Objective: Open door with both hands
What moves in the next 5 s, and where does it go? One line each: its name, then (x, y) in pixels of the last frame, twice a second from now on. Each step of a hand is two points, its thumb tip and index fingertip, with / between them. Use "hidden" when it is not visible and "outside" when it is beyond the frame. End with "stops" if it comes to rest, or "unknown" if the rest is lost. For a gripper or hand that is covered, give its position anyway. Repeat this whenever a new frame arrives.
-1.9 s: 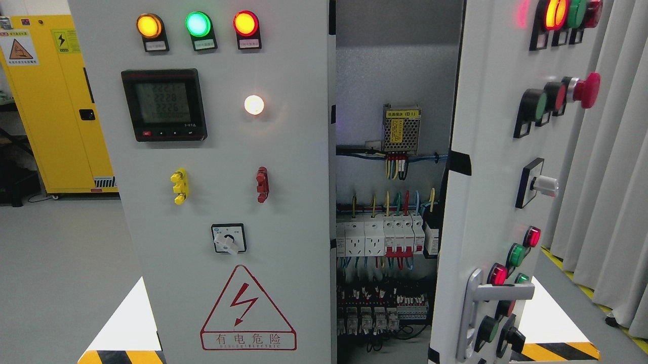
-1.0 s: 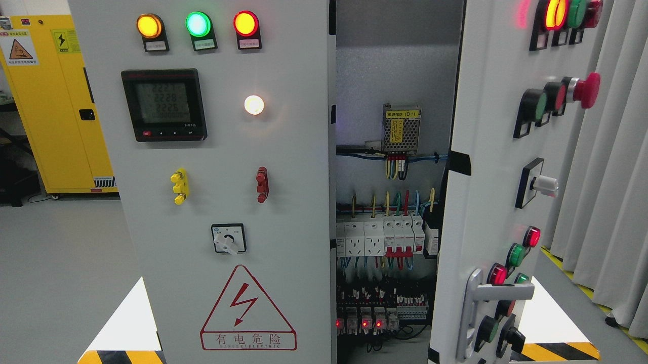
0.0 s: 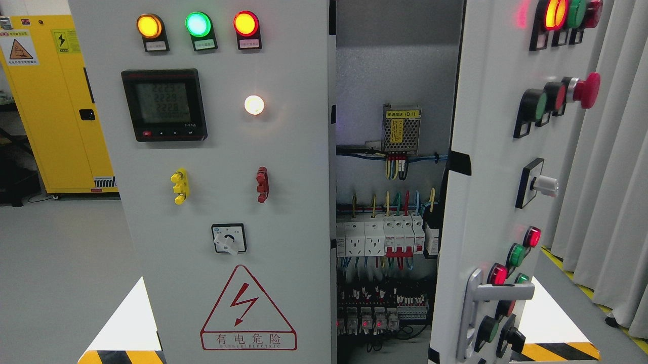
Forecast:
grey cabinet door with push buttons and handle: (510, 178) (510, 178) (510, 178) (510, 178) (510, 178) (510, 178) (510, 178) (510, 178) (521, 178) (534, 178) (548, 180)
left hand: outside outside outside outside outside (264, 197)/(360, 221) (315, 173)/(403, 204) (366, 150)/(447, 186) (404, 150)/(474, 187) (435, 155)/(496, 193) (458, 154)/(520, 192)

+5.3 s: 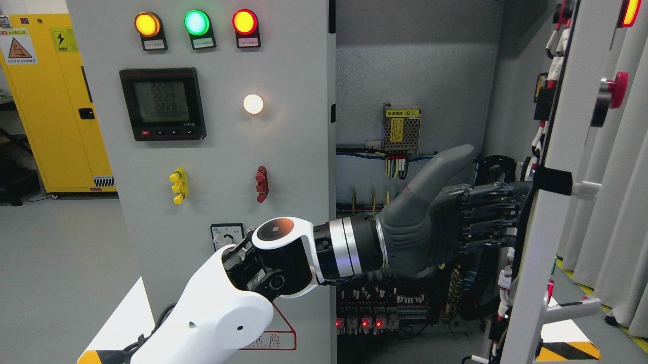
grey cabinet door with push buttons and handle: (556, 182) (575, 187) (591, 193) (598, 200) (601, 203) stops
left hand: (471, 151)/(537, 187) (512, 155)/(589, 193) (568, 162)/(632, 202) (628, 166)/(647, 208) (647, 165)/(647, 209) (617, 187)/(623, 228) (537, 234)/(561, 261) (458, 281)/(499, 295) (409, 310)/(461, 315) outside outside

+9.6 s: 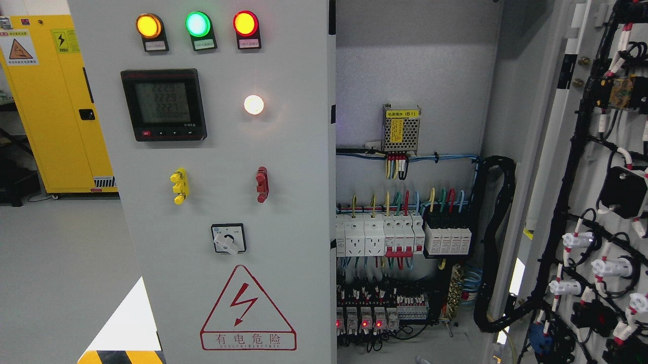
right hand: (456, 363)/(420, 359) (425, 334)/(390, 300) (398, 280)/(368, 255) (386, 249)/(360, 227) (375, 219)/(352, 199) (367, 203)/(346, 187) (361, 191)/(340, 179) (358, 182)/(335, 173) (360, 177)/(332, 170) (361, 171)/(329, 167) (362, 168)/(326, 166)

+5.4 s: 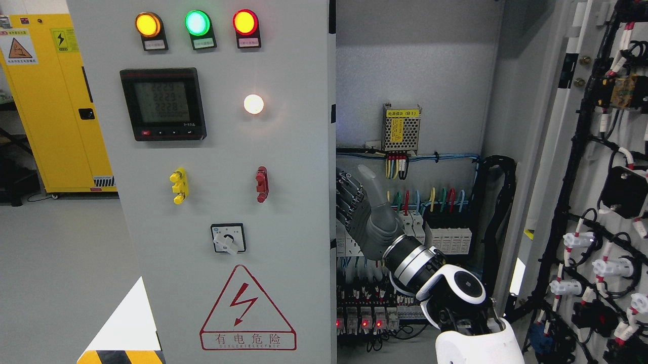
grey cabinet door with meter and warning sign: (223, 172) (222, 172) (221, 172) (222, 172) (223, 172) (223, 172) (222, 172) (220, 172) (198, 175) (127, 185) (64, 198)
right hand: (360, 167)/(324, 167) (358, 166)/(321, 167) (357, 165)/(319, 168) (360, 162)/(319, 166) (364, 159)/(320, 163) (364, 159)/(319, 163) (364, 159)/(318, 164) (360, 159)/(314, 165) (356, 164)/(309, 168) (360, 172)/(308, 173) (361, 186)/(306, 185)

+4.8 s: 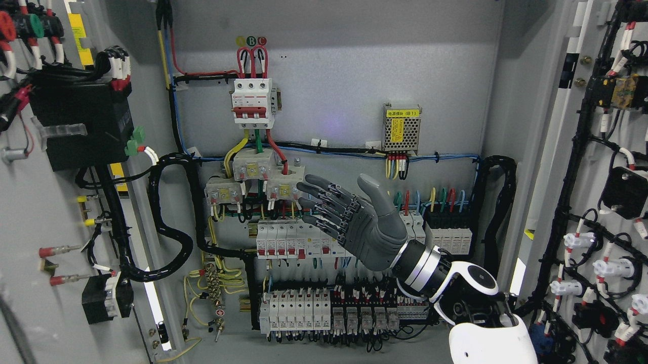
right hand: (361, 178)/(307, 178) (361, 198)/(306, 197) (352, 228)/(296, 226) (322, 281)/(262, 278) (293, 320)/(231, 316) (270, 342)/(206, 340) outside outside outside outside outside

